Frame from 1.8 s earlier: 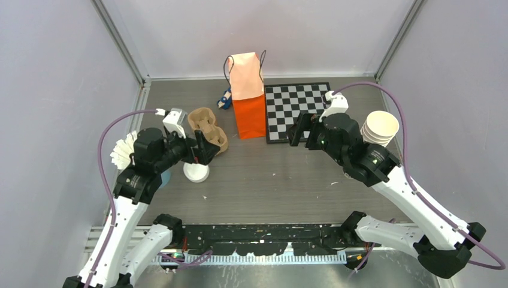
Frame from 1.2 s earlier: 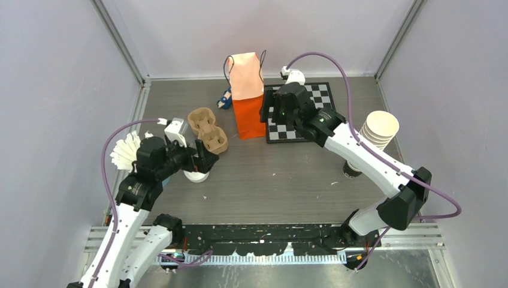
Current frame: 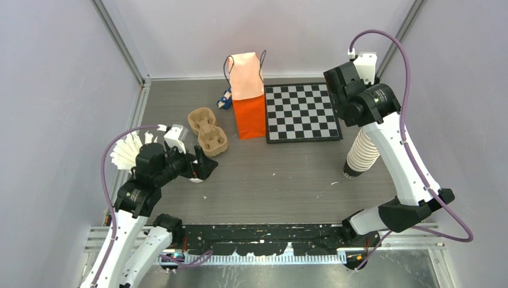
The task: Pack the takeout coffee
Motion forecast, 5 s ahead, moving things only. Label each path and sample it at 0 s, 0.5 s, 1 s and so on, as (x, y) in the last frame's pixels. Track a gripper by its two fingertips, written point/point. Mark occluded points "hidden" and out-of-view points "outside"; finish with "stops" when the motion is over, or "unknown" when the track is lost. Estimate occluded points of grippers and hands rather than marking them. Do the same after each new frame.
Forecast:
white paper cup: hidden hidden hidden hidden hidden hidden hidden hidden hidden (384, 114) (358, 116)
robot's right gripper: (355, 104)/(370, 106) (371, 113)/(383, 116) (366, 117)/(378, 119) (368, 112)/(380, 114) (366, 121)/(376, 122) (369, 120)/(375, 120) (367, 122)/(371, 122) (371, 119)/(372, 119) (381, 108)/(382, 108) (392, 94)/(393, 94) (362, 93)/(363, 93)

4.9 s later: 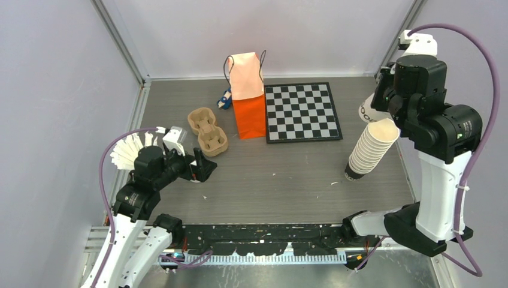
white paper cup: (376, 107) (307, 142) (272, 167) (260, 176) stops
robot's left gripper: (196, 157)/(216, 163) (193, 158)/(214, 163) (178, 156)/(201, 159) (175, 156)/(199, 158) (184, 157)/(206, 158) (201, 157)/(213, 156) (201, 161)/(208, 159) (203, 161)/(208, 160) (205, 161)/(206, 161) stops
robot's right gripper: (379, 90)/(380, 90) (303, 127)/(304, 127) (259, 161)/(259, 161) (249, 177)/(252, 174) (252, 175)/(265, 164) (267, 170)/(285, 156) (270, 173)/(288, 159) (274, 172)/(292, 158) (276, 170)/(295, 157) (275, 170)/(294, 157) (269, 173)/(287, 160)

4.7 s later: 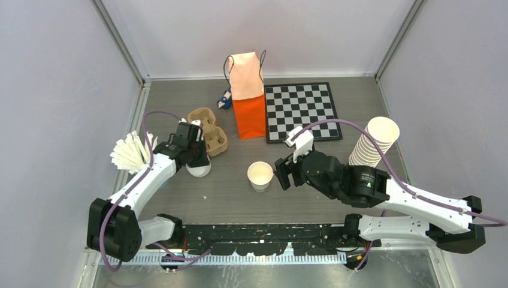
white plastic lid: (198, 165) (198, 165) (198, 165) (198, 165) (198, 165) (199, 164) (215, 159) (230, 157) (236, 167) stops
robot's left gripper: (207, 163)/(208, 163) (209, 155)/(209, 155) (204, 156)/(212, 155) (206, 158)/(212, 157) (208, 159)/(213, 158) (209, 159)/(210, 159) (213, 154)/(213, 154) (230, 158)/(230, 158) (231, 169)/(231, 170) stops
robot's right gripper: (274, 171)/(293, 157) (264, 175)/(281, 160) (261, 177)/(275, 160) (261, 178)/(275, 161) (263, 178)/(277, 161) (262, 179)/(277, 161) (256, 182)/(270, 161) (243, 184)/(254, 157) (241, 185)/(250, 156) (238, 186)/(246, 158) (236, 186)/(244, 157)

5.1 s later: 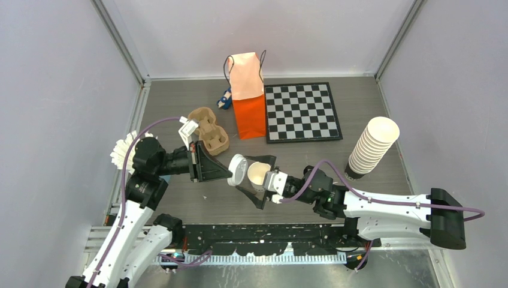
white plastic lid: (237, 170) (243, 167) (257, 159) (262, 165) (260, 173) stops
robot's left gripper: (232, 172)/(232, 172) (232, 170)/(232, 171) (223, 157)/(234, 160) (210, 161)/(228, 159) (203, 162)/(220, 162) (203, 164)/(220, 164) (203, 165)/(220, 165) (204, 165)/(220, 165) (208, 167)/(223, 167) (214, 168)/(227, 166) (217, 166)/(230, 164)
robot's right gripper: (236, 185)/(244, 157) (238, 184)/(245, 160) (251, 169)/(266, 154) (260, 173)/(279, 162) (257, 176)/(275, 167) (255, 176)/(274, 167) (254, 178)/(275, 168) (252, 179)/(270, 170) (246, 180)/(261, 173) (243, 182)/(256, 175) (249, 174)/(263, 167)

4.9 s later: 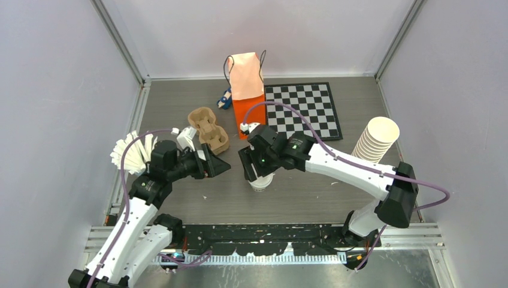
robot's left gripper: (216, 166)/(229, 165) (228, 172)/(241, 170) (238, 167)/(249, 167) (242, 167)/(253, 168) (244, 168)/(252, 169) (246, 169)/(255, 170) (246, 169)/(255, 170) (244, 168)/(251, 169) (243, 172)/(249, 172) stops
robot's right gripper: (247, 177)/(261, 169) (262, 169)/(277, 164) (265, 167)/(276, 163) (265, 167)/(273, 163) (264, 165)/(270, 163) (264, 164)/(268, 163) (263, 163)/(266, 162) (262, 165)/(268, 163) (262, 168)/(268, 166) stops

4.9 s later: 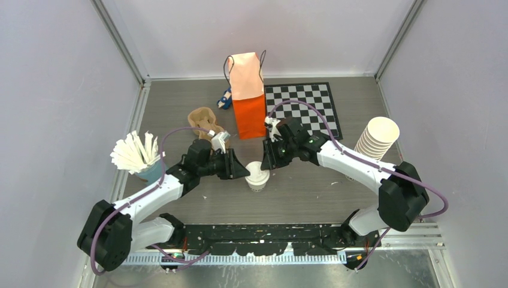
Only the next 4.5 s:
robot's right gripper: (262, 169)/(268, 167) (262, 169)/(267, 167) (262, 173)/(272, 169) (262, 168)/(266, 167) (252, 179)/(253, 179) stops

